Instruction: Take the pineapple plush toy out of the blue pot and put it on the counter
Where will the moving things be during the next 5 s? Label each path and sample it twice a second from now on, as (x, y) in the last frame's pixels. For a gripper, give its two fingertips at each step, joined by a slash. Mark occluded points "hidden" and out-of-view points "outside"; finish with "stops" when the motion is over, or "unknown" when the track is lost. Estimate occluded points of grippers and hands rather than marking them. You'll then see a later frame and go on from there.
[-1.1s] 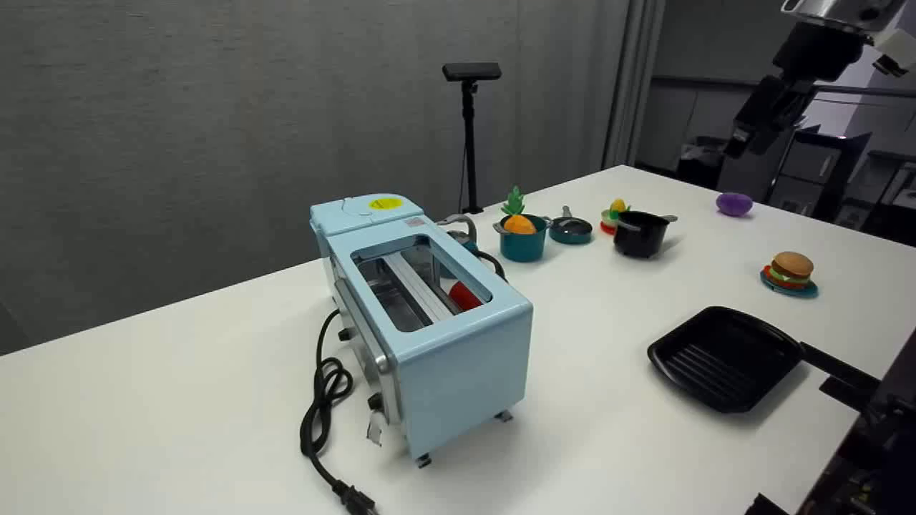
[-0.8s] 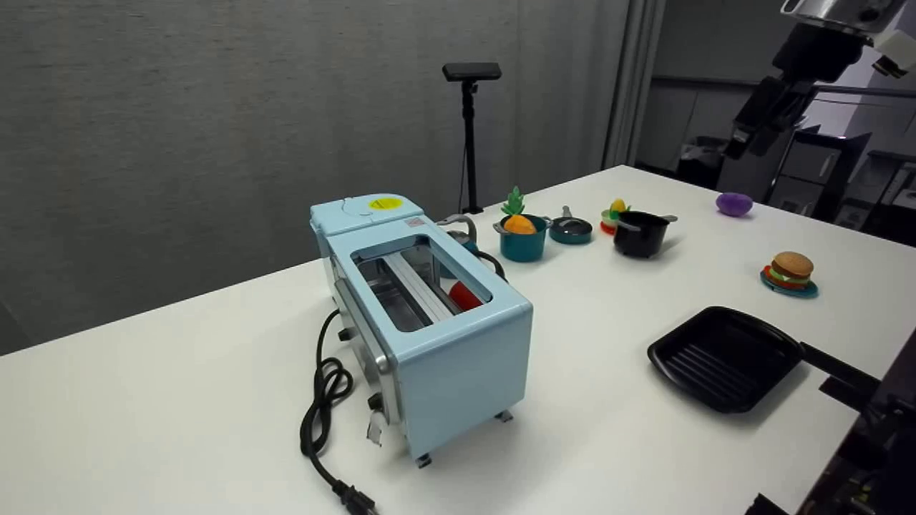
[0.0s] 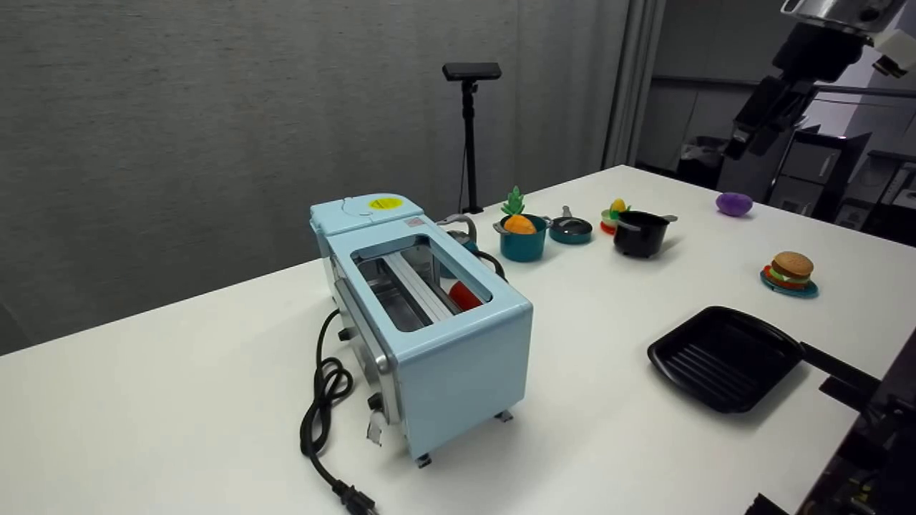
gripper: (755, 153)/(732, 157) (745, 152)/(722, 157) (707, 158)/(682, 163) (651, 159)/(625, 165) (606, 171)/(581, 178) (572, 180)/(547, 186) (565, 179)/(539, 185) (563, 180)/(538, 186) (559, 186)/(535, 195) (540, 190)/(516, 200) (530, 188)/(505, 196)

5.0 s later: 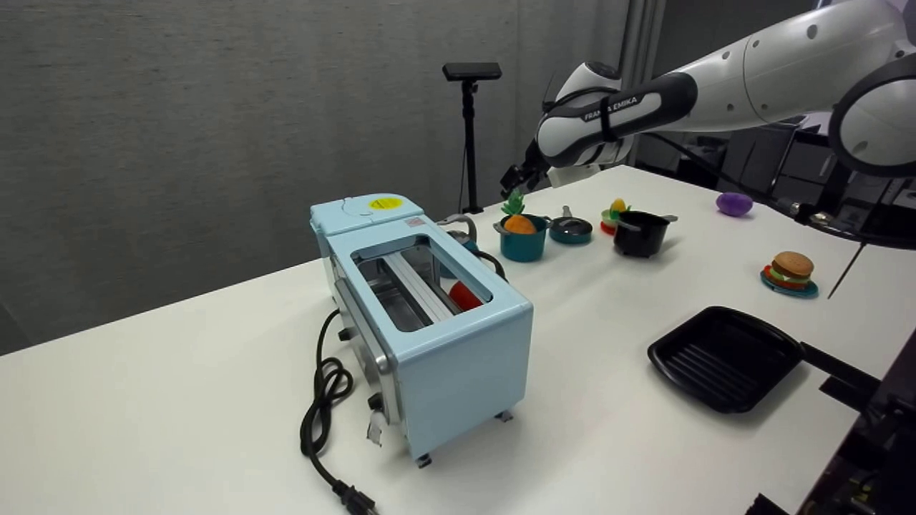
pineapple plush toy: (518, 223) (517, 223) (516, 219) (514, 205) (505, 192) (499, 193) (500, 203) (498, 205) (508, 209) (515, 238) (508, 270)
gripper: (530, 188)/(505, 196) (515, 193)/(504, 196) (507, 186)/(507, 186) (503, 169)/(503, 169) (500, 152)/(500, 152) (498, 150)/(498, 150) (497, 165)/(497, 165) (487, 166)/(487, 166) (501, 171)/(501, 171) (520, 178)/(520, 178) (527, 173)/(529, 177)

